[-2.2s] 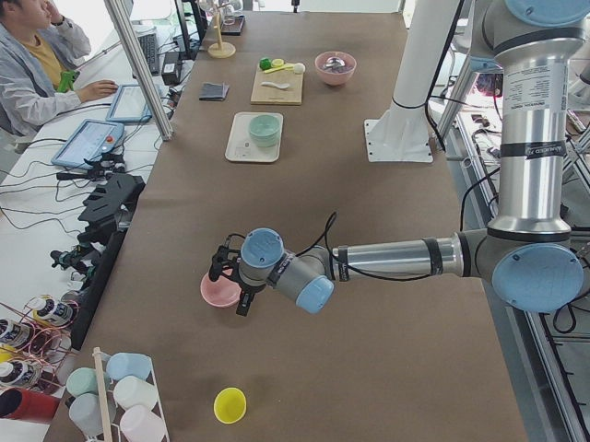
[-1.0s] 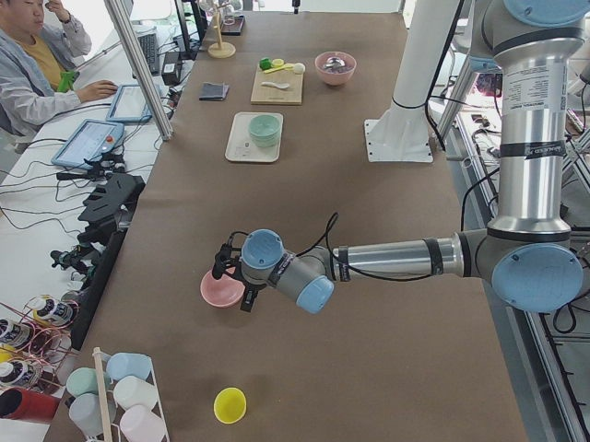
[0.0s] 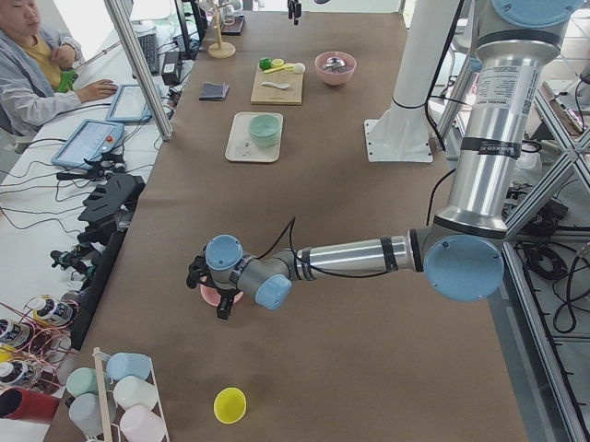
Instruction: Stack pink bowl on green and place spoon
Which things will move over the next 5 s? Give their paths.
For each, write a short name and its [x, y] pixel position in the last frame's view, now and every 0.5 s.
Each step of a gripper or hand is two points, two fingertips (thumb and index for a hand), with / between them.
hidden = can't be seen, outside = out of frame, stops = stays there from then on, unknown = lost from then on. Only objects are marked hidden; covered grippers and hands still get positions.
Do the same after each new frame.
small pink bowl: [221, 288] [226, 241] [231, 195] [238, 151] [257, 122] [261, 118] [263, 121] [264, 124] hidden hidden hidden
left gripper: [219, 318]/[226, 320] [221, 265]/[228, 267] [223, 213]/[231, 215] [229, 165]/[237, 166] [251, 134]/[256, 135] [257, 128]/[262, 129] [260, 129]/[264, 129] [262, 129]/[267, 130] [261, 139]/[265, 140] [258, 153]/[263, 155] [255, 166]/[260, 169]
right gripper: [290, 19]/[297, 25] [289, 27]/[294, 32] [288, 35]/[290, 39] [287, 45]/[287, 49] [286, 64]/[286, 70] [282, 72]/[282, 77] [277, 76]/[277, 81] [272, 81]/[272, 85] [268, 81]/[268, 85] [263, 80]/[264, 84] [258, 79]/[260, 82]
human hand on the left: [54, 52]/[52, 58] [59, 59]/[56, 65] [64, 66]/[60, 71] [61, 63]/[56, 66] [29, 24]/[21, 18] [21, 14]/[13, 7] [19, 11]/[10, 4] [16, 7]/[8, 2] outside outside outside
human hand on the right: [105, 83]/[117, 85] [105, 83]/[117, 85] [104, 84]/[116, 85] [99, 82]/[110, 84] [76, 74]/[83, 78] [71, 73]/[77, 76] [71, 72]/[77, 76] [70, 72]/[77, 76] [68, 72]/[78, 76] [65, 72]/[79, 77] [63, 72]/[80, 77]

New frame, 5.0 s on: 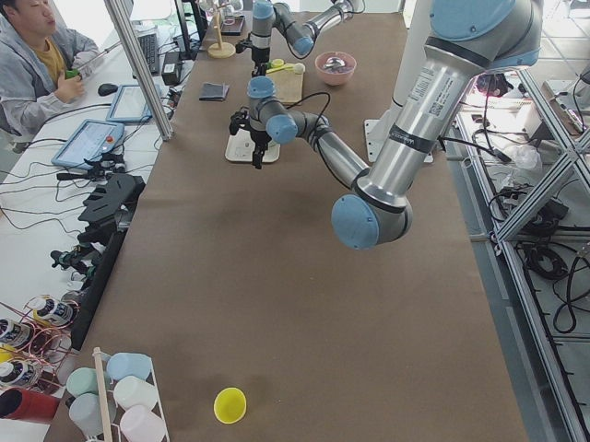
left gripper: [254, 167]/[260, 169] [249, 179]/[256, 183] [245, 192]/[252, 196] [243, 217]/[251, 221] [243, 246]/[251, 249] [243, 274]/[252, 277] [242, 282]/[251, 285] [242, 281]/[251, 284] [241, 281]/[250, 284] [239, 283]/[248, 286] [238, 286]/[246, 288]
right gripper: [258, 79]/[260, 82] [256, 91]/[258, 94] [254, 103]/[257, 106] [259, 83]/[261, 86] [265, 53]/[267, 56] [272, 24]/[273, 26] [274, 15]/[275, 17] stops
human hand on the right: [63, 72]/[80, 77] [81, 76]/[97, 80] [99, 80]/[113, 83] [103, 81]/[117, 84] stops

